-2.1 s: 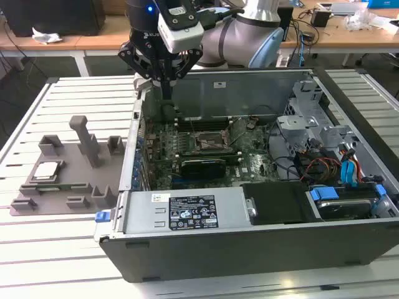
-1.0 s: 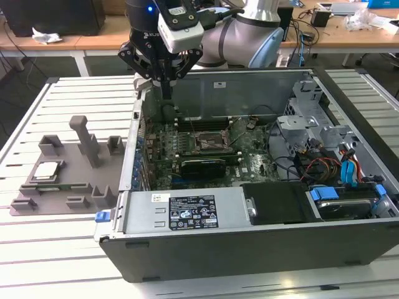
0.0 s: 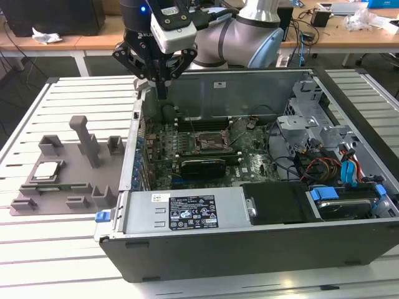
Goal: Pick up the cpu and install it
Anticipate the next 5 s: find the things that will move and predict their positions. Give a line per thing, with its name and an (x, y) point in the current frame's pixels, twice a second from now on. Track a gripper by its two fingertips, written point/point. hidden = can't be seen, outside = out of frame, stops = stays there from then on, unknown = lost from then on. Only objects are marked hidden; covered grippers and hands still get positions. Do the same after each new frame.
gripper: (163, 102)/(163, 102) (157, 102)/(156, 102) (151, 103)/(151, 103) (145, 103)/(145, 103) (140, 103)/(139, 103) (135, 103)/(134, 103) (132, 104)/(132, 104) (129, 104)/(129, 104) (126, 104)/(126, 104) (122, 104)/(122, 104) (117, 104)/(117, 104)

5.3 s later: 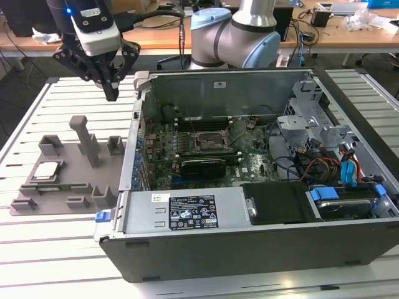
gripper: (114, 104)/(114, 104) (108, 105)/(108, 105) (103, 105)/(102, 105) (97, 105)/(96, 105) (90, 106)/(90, 106) (83, 106)/(83, 106) (72, 107)/(72, 107) (62, 108)/(62, 108) (51, 110)/(50, 110) (42, 112)/(41, 112) (35, 117)/(34, 117)

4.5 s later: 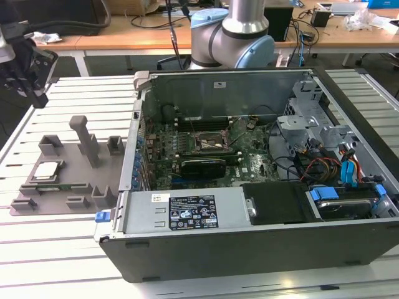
gripper: (42, 112)/(41, 112) (35, 117)/(34, 117) (29, 122)/(29, 122) (28, 125)/(27, 125) (30, 127)/(30, 127) (33, 131)/(33, 131) (35, 134)/(35, 135) (36, 135)/(35, 135) stops

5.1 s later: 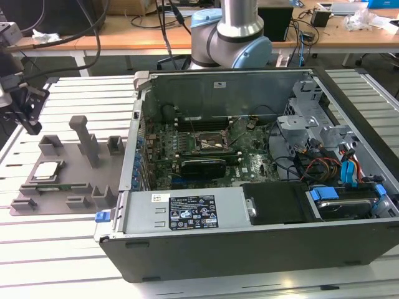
gripper: (36, 138)/(36, 138) (36, 141)/(36, 141) (37, 145)/(37, 145) (38, 150)/(38, 150) (39, 154)/(39, 154) (38, 158)/(38, 158) (39, 161)/(39, 161) (39, 164)/(39, 164) (41, 167)/(40, 167) (43, 171)/(43, 171) (43, 171)/(43, 171)

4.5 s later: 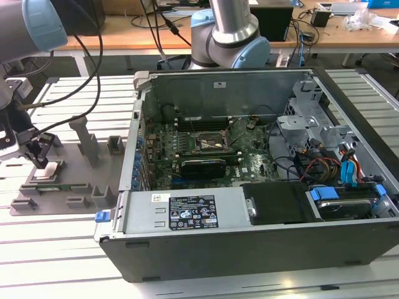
gripper: (43, 171)/(43, 171) (43, 171)/(43, 171) (48, 171)/(38, 171) (53, 170)/(31, 171) (56, 171)/(29, 171) (59, 174)/(32, 175) stops

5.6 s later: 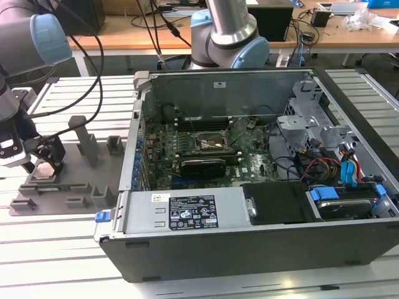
gripper: (59, 175)/(32, 175) (59, 175)/(32, 176) (59, 174)/(32, 176) (58, 174)/(31, 176) (59, 175)/(32, 176) (59, 175)/(33, 176) (58, 175)/(34, 176) (58, 175)/(34, 176) (56, 175)/(36, 176) (54, 172)/(34, 174) (52, 169)/(31, 170)

